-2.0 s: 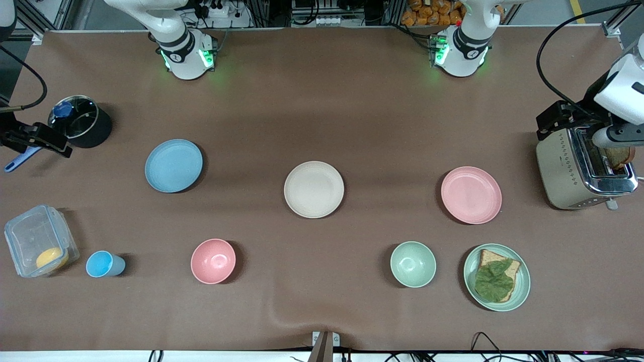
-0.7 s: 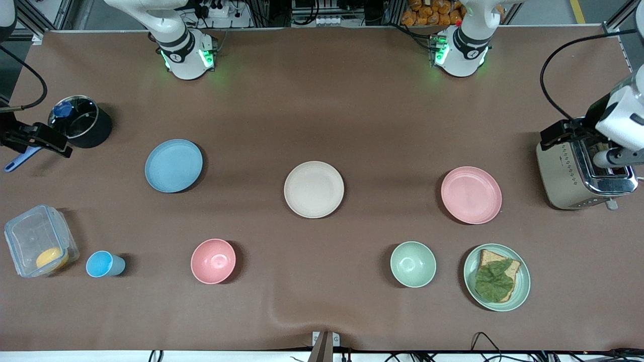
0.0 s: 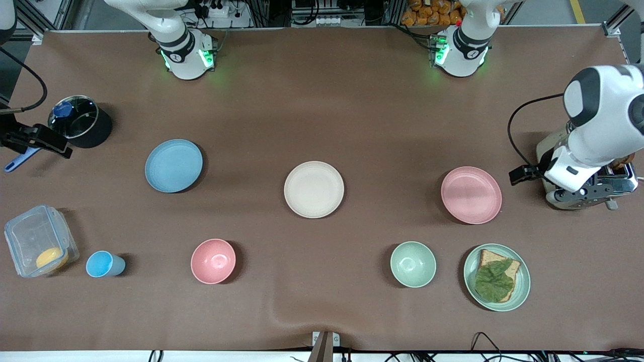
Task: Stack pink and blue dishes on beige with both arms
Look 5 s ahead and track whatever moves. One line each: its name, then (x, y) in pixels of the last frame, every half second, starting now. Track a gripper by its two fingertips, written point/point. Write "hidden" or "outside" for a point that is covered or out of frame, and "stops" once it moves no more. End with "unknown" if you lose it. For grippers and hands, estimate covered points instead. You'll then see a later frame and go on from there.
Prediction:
pink plate: (471, 195) (471, 195) (471, 195) (471, 195) (468, 201) (447, 202) (407, 197) (351, 189) (316, 185) stops
robot's left gripper: (513, 183)/(544, 179) (494, 195)/(520, 190) (490, 197)/(514, 192) (493, 196)/(503, 194) (497, 197)/(498, 196) (487, 202)/(488, 202) (430, 193)/(431, 193) (353, 173)/(354, 173) (343, 176)/(344, 176) (340, 180)/(342, 179) (339, 181)/(341, 180)
robot's right gripper: (27, 150)/(68, 154) (27, 150)/(68, 155) (28, 151)/(68, 155) (33, 154)/(73, 158) (54, 170)/(90, 174) (68, 185)/(100, 185) (96, 183)/(123, 181) (117, 185)/(141, 180) (128, 185)/(151, 179) (140, 185)/(156, 179) (151, 180)/(152, 179)

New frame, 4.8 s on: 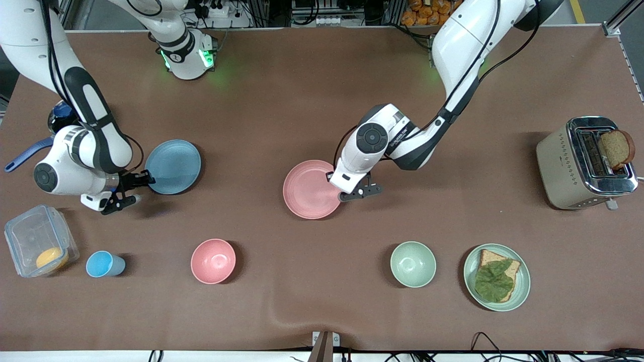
blue plate: (172, 167) (177, 171) (175, 172) (191, 179) (237, 185) (271, 187) (304, 189) (314, 185) stops
robot's left gripper: (340, 180)/(341, 180) (334, 183)/(346, 180) (344, 198)/(370, 188) (425, 203)/(457, 194) (491, 182)/(531, 177) (501, 170)/(544, 164) (534, 162)/(580, 160) (544, 158)/(590, 156) (544, 155)/(589, 153) stops
robot's right gripper: (147, 183)/(153, 180) (151, 179)/(153, 178) (148, 179)/(149, 179) (163, 184)/(164, 183) (210, 184)/(211, 184) (256, 180)/(257, 180) (277, 183)/(278, 183) (287, 178)/(288, 178) (277, 179)/(294, 181) (247, 189)/(272, 194) (181, 196)/(207, 201)

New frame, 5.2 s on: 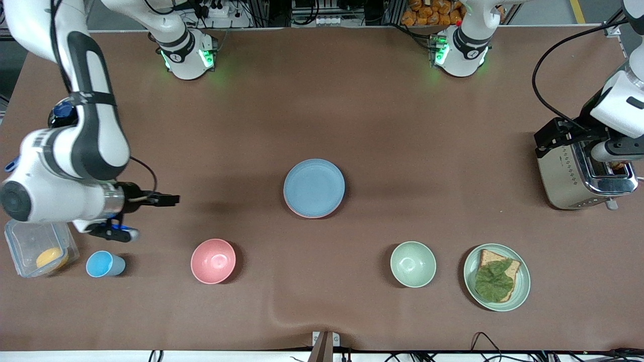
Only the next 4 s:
robot's left gripper: (539, 155)/(584, 153) (539, 153)/(584, 152) (535, 148)/(578, 147) (535, 141)/(579, 140) (535, 136)/(578, 135) (535, 136)/(578, 135) stops
robot's right gripper: (151, 194)/(177, 199) (67, 173)/(99, 179) (29, 136)/(66, 142) (26, 133)/(66, 139) (18, 132)/(59, 138) stops

